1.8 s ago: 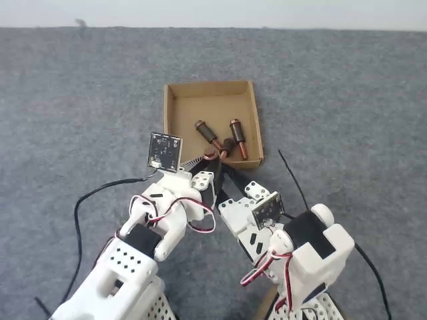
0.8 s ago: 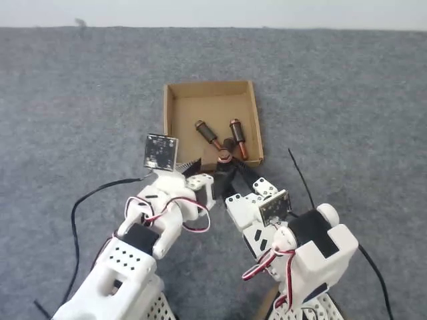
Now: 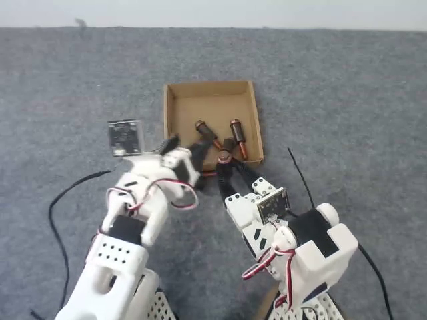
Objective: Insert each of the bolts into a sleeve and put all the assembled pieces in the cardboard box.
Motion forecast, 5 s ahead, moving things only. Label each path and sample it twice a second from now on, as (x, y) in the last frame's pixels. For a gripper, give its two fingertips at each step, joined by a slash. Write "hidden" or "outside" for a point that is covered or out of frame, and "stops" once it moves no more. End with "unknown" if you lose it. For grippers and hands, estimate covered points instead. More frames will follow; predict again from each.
copper bolt: (225, 161) (225, 161) (225, 161) (228, 159) (236, 154) (248, 154) (259, 145) (256, 133) hidden hidden hidden
dark sleeve: (225, 165) (225, 165) (225, 165) (228, 163) (236, 157) (248, 156) (259, 144) (255, 128) hidden hidden hidden
left gripper: (177, 136)/(210, 139) (143, 155)/(151, 156) (133, 183)/(141, 183) (139, 197)/(147, 197) (140, 200)/(148, 200) (137, 199)/(145, 199) (135, 200)/(143, 201) stops
right gripper: (220, 166)/(233, 160) (220, 166)/(233, 160) (220, 165)/(234, 159) (223, 163)/(237, 157) (230, 158)/(244, 152) (242, 158)/(256, 152) (252, 148)/(266, 143) (249, 134)/(263, 130) (241, 133)/(257, 128) (238, 138)/(255, 132) (234, 143)/(252, 135)

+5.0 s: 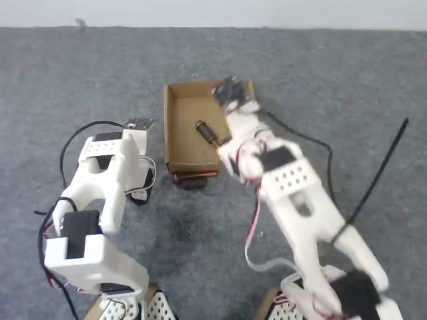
dark sleeve: (193, 183) hidden hidden hidden hidden hidden hidden hidden hidden (297, 189) (297, 188)
left gripper: (135, 201)/(143, 202) (134, 199)/(142, 201) (121, 192)/(129, 194) (112, 187)/(120, 188) (112, 187)/(120, 188) (112, 187)/(120, 188) (112, 187)/(120, 188) (113, 188)/(121, 189) (114, 185)/(123, 186) (125, 181)/(135, 182) (153, 182)/(166, 184)
right gripper: (234, 143)/(252, 135) (217, 189)/(231, 174) (206, 209)/(217, 191) (198, 203)/(206, 184) (193, 194)/(196, 175) (190, 188)/(193, 174) (198, 184)/(203, 171) (232, 182)/(242, 172) (274, 176)/(287, 173) (288, 184)/(303, 183) (290, 186)/(304, 185)

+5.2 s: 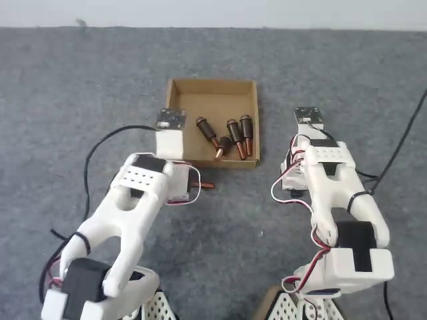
copper bolt: (191, 183) (190, 183) (190, 183) (188, 179) (186, 176) (186, 175) (188, 176) (189, 179) stops
left gripper: (165, 183)/(180, 185) (159, 181)/(179, 182) (159, 181)/(173, 182) (160, 177)/(171, 178) (161, 175)/(171, 176) (162, 175)/(173, 176) (169, 180)/(180, 177) (169, 182)/(184, 183) (166, 176)/(184, 177) (170, 188)/(188, 179) (172, 184)/(190, 173)

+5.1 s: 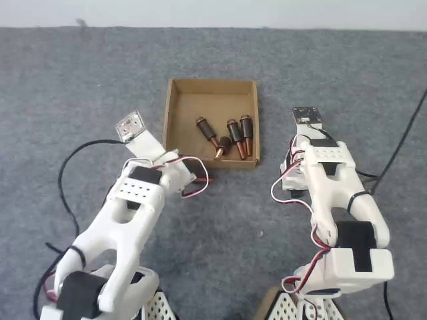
copper bolt: (189, 179) (189, 178) (189, 177) (186, 186) (177, 192) (153, 190) (147, 188) stops
dark sleeve: (297, 188) (297, 188) (297, 188) (297, 188) (297, 188) (297, 188) (297, 188) (297, 188) (297, 188) (297, 184) (298, 169)
left gripper: (173, 183)/(191, 171) (172, 184)/(189, 173) (171, 185)/(187, 174) (172, 185)/(183, 177) (166, 184)/(173, 178) (146, 180)/(154, 177) (144, 176)/(152, 176) stops
right gripper: (290, 185)/(304, 185) (290, 185)/(304, 185) (290, 185)/(304, 185) (290, 185)/(304, 185) (290, 185)/(304, 185) (290, 185)/(304, 185) (290, 185)/(304, 185) (290, 185)/(304, 185) (290, 185)/(304, 185) (290, 182)/(304, 181) (293, 154)/(307, 154)

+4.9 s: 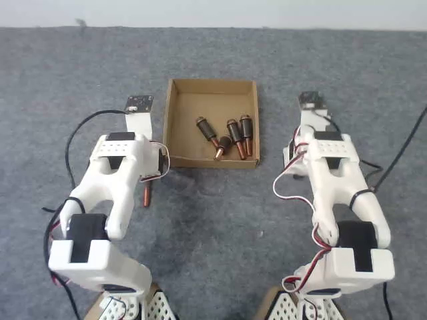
copper bolt: (147, 185) (147, 185) (147, 185) (147, 184) (147, 184) (144, 178) (143, 156) (162, 131) (197, 127) (232, 122) (235, 119)
dark sleeve: (298, 169) hidden (294, 66) (266, 104) (239, 141) (234, 157) stops
left gripper: (144, 173)/(152, 174) (143, 173)/(151, 174) (143, 173)/(151, 174) (143, 173)/(151, 173) (143, 172)/(151, 173) (140, 167)/(149, 167) (139, 145)/(148, 145) (157, 123)/(167, 123) (192, 119)/(202, 121) (227, 115)/(237, 119) (230, 111)/(240, 115)
right gripper: (292, 167)/(306, 166) (293, 111)/(307, 110) (286, 65)/(302, 63) (259, 104)/(274, 100) (231, 143)/(247, 137) (226, 159)/(242, 153) stops

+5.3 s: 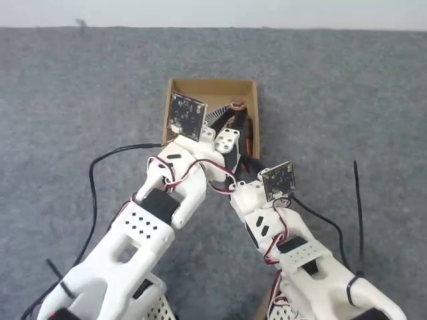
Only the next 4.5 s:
copper bolt: (237, 117) (234, 123) (232, 128) (232, 131) (232, 139) (234, 147) (211, 137) (167, 142) (145, 166) (142, 181)
dark sleeve: (234, 160) (236, 160) (238, 159) (239, 159) (241, 158) (242, 159) (240, 163) (244, 174) (250, 188) (258, 201)
left gripper: (232, 109)/(242, 112) (229, 116)/(240, 120) (227, 123)/(237, 127) (227, 126)/(237, 130) (227, 135)/(237, 138) (229, 145)/(239, 147) (202, 130)/(213, 130) (158, 134)/(169, 131) (136, 160)/(145, 156) (133, 172)/(142, 169)
right gripper: (228, 162)/(243, 156) (229, 162)/(244, 156) (231, 162)/(246, 156) (232, 161)/(247, 155) (234, 161)/(249, 154) (235, 161)/(250, 153) (234, 165)/(248, 158) (238, 173)/(252, 168) (243, 184)/(258, 181) (252, 194)/(267, 193)

